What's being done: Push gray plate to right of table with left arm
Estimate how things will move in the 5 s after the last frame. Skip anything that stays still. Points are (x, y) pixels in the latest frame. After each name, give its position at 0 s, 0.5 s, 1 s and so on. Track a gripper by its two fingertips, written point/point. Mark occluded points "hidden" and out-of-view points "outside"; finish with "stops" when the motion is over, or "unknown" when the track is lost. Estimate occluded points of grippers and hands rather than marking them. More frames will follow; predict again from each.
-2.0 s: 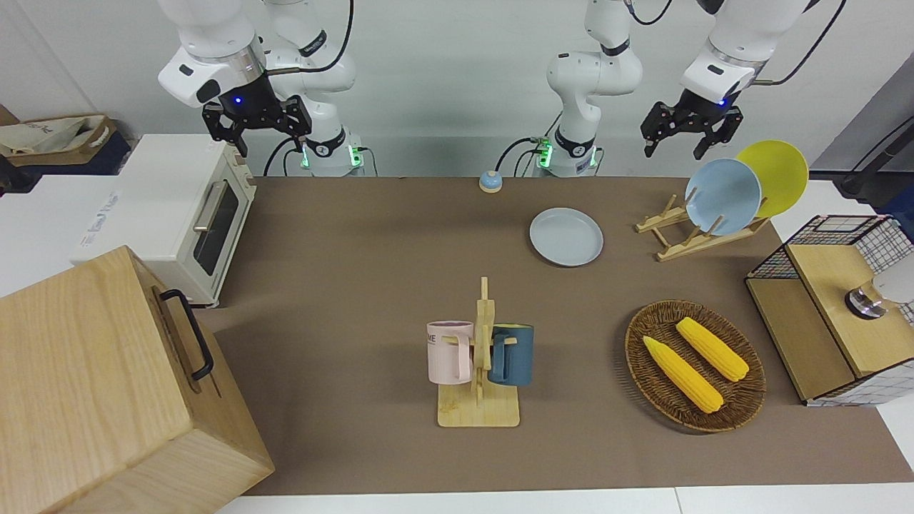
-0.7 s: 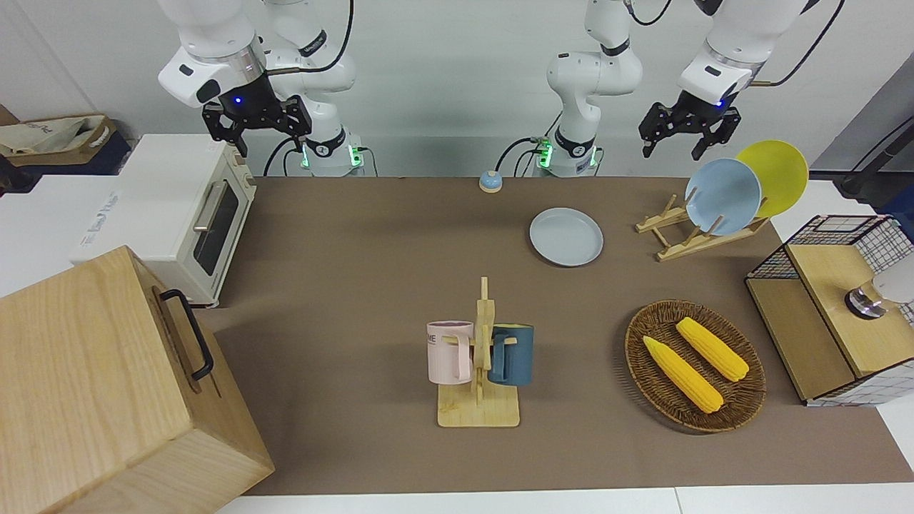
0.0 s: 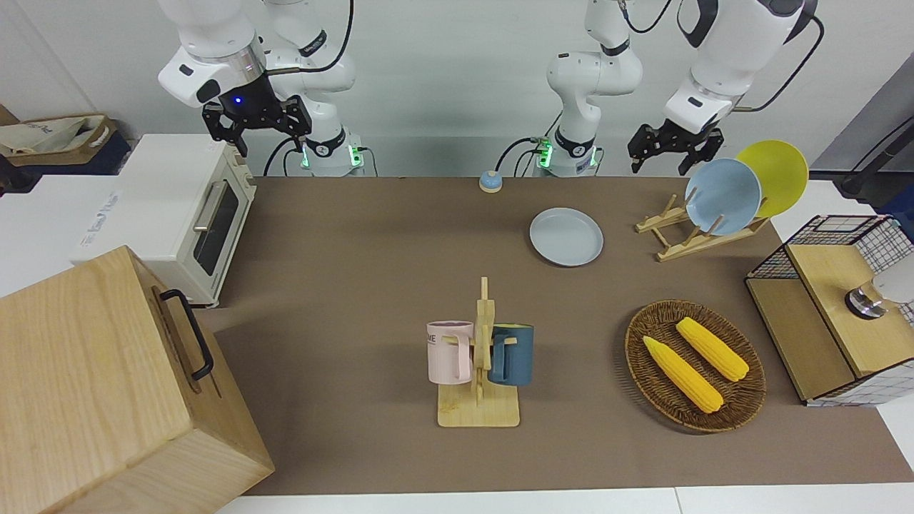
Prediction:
robot's left gripper: (635, 171)/(678, 172) (622, 190)/(663, 191) (611, 206)/(649, 206) (604, 210)/(640, 210) (593, 220)/(628, 221) (586, 229)/(620, 230) (583, 235)/(616, 236) (582, 238)/(614, 238) (585, 241)/(605, 241) (594, 241)/(596, 241) (595, 241)/(595, 241)

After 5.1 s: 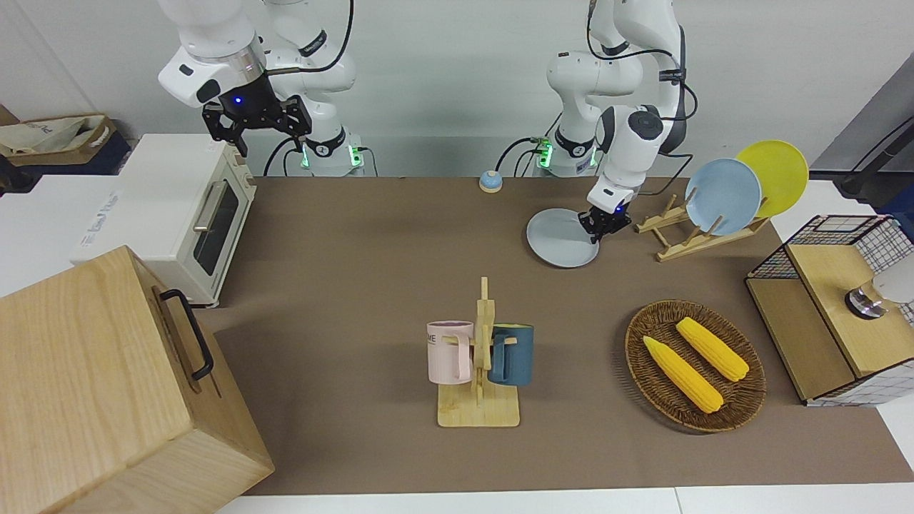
gray plate: (563, 237) (550, 241) (528, 241) (503, 241) (474, 243) (443, 246) (411, 248) (373, 247) (363, 247) stops
robot's left gripper: (594, 241)/(595, 241) (582, 241)/(582, 241) (560, 241)/(561, 241) (535, 240)/(535, 240) (508, 242)/(509, 242) (479, 244)/(480, 244) (446, 246)/(447, 246) (405, 244)/(406, 244) (398, 244)/(399, 244) (391, 245)/(421, 242) (429, 236)/(465, 235)

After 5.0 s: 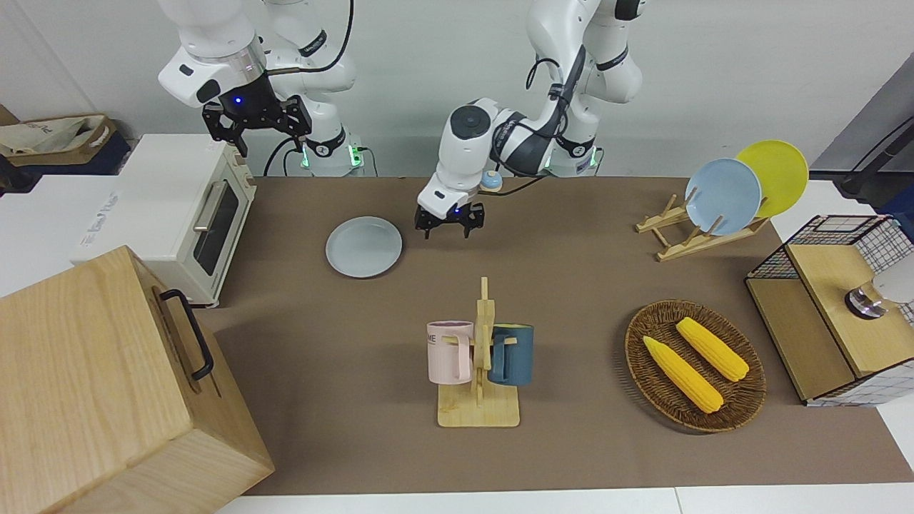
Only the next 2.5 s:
robot's left gripper: (429, 236)/(465, 235) (481, 224)/(519, 224) (522, 214)/(561, 214) (589, 195)/(629, 196) (635, 179)/(677, 180) (653, 169)/(696, 170)

